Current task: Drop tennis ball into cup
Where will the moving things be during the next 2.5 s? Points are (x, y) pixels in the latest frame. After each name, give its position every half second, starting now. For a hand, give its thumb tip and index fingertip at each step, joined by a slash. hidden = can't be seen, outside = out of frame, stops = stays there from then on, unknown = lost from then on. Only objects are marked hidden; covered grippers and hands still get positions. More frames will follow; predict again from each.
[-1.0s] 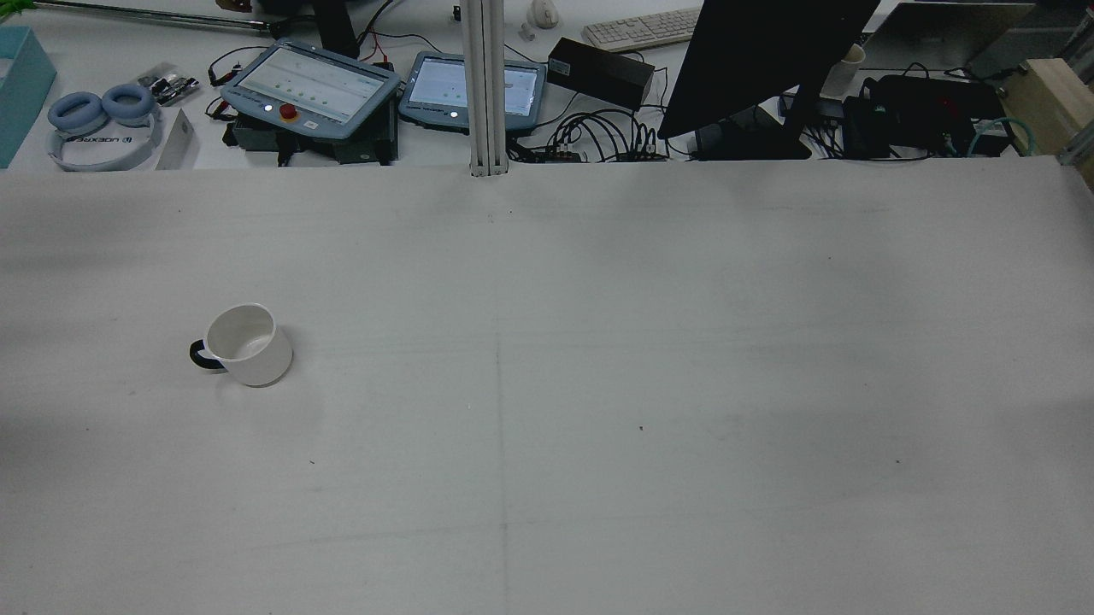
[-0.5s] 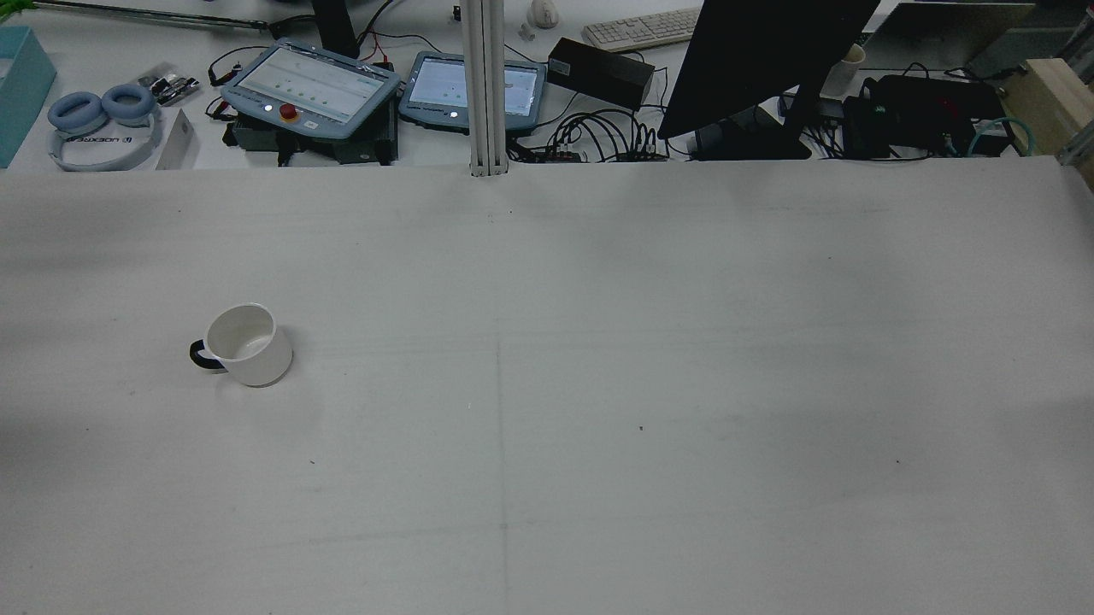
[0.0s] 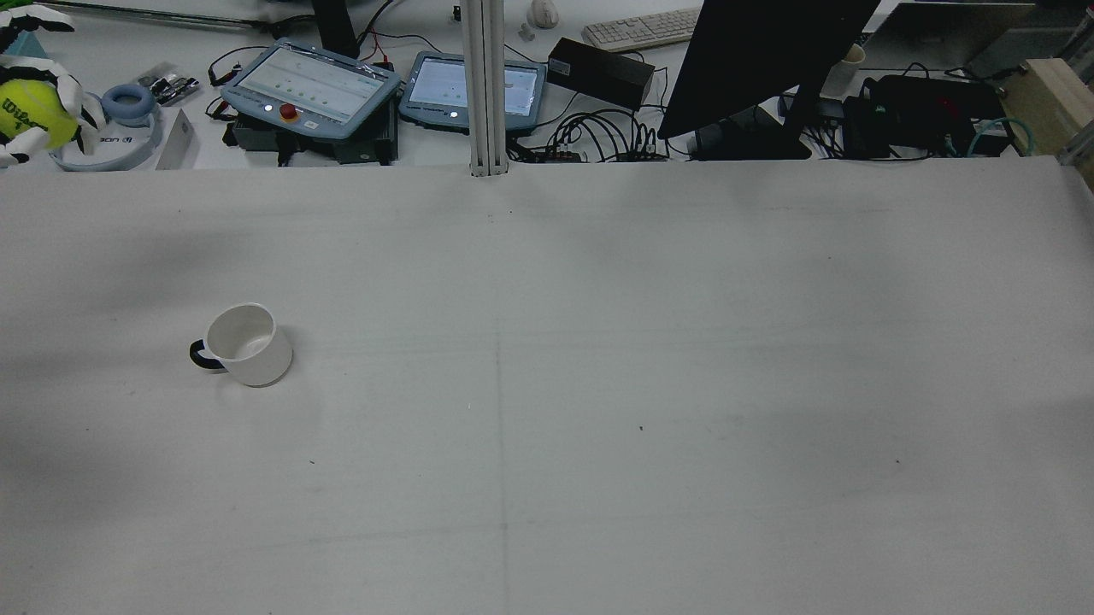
yellow tennis ball: (36, 113) (141, 187) (201, 253) (212, 298) (225, 326) (242, 342)
black and white robot hand: (44, 133)/(72, 27) (148, 207)/(190, 112) (213, 272)/(260, 178) (220, 294)/(264, 192) outside outside

